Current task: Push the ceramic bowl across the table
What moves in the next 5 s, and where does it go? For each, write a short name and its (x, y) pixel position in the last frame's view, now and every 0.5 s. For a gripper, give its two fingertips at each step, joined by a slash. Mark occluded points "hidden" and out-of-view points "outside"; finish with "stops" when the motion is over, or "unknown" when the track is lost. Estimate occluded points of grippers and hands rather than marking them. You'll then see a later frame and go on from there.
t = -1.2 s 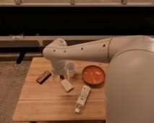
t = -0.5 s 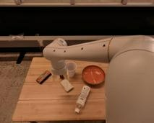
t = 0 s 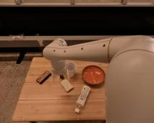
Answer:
orange ceramic bowl: (94, 75) (94, 75) (94, 75) (94, 75) (94, 75) (94, 75) (94, 76) (91, 75) (88, 74) (84, 72) (83, 72)
translucent plastic cup: (71, 69) (71, 69) (71, 69) (71, 69) (71, 69) (71, 69) (71, 69) (71, 69) (71, 69) (67, 69) (66, 68)
robot's right gripper: (54, 81)/(69, 79) (54, 81)/(69, 79) (54, 81)/(69, 79) (60, 79)/(75, 78) (78, 78)/(92, 79) (87, 75)/(101, 77) (87, 73)/(100, 75) (84, 74)/(95, 75) (79, 74)/(90, 74) (73, 71)/(84, 71) (72, 70)/(83, 70)

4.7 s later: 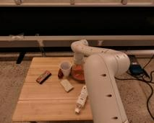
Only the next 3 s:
orange ceramic bowl: (83, 72) (83, 72) (83, 72) (83, 72) (83, 72) (80, 69) (74, 68)
translucent plastic cup: (66, 68) (66, 68) (66, 68) (66, 68) (66, 68) (63, 68) (58, 70)
small dark red object: (61, 73) (61, 73) (61, 73) (61, 73) (61, 73) (58, 73) (53, 73)
robot's right gripper: (72, 70)/(83, 70) (72, 70)/(83, 70) (72, 70)/(83, 70) (72, 70)/(83, 70) (72, 70)/(83, 70) (69, 70)/(79, 68) (63, 72)/(74, 69)

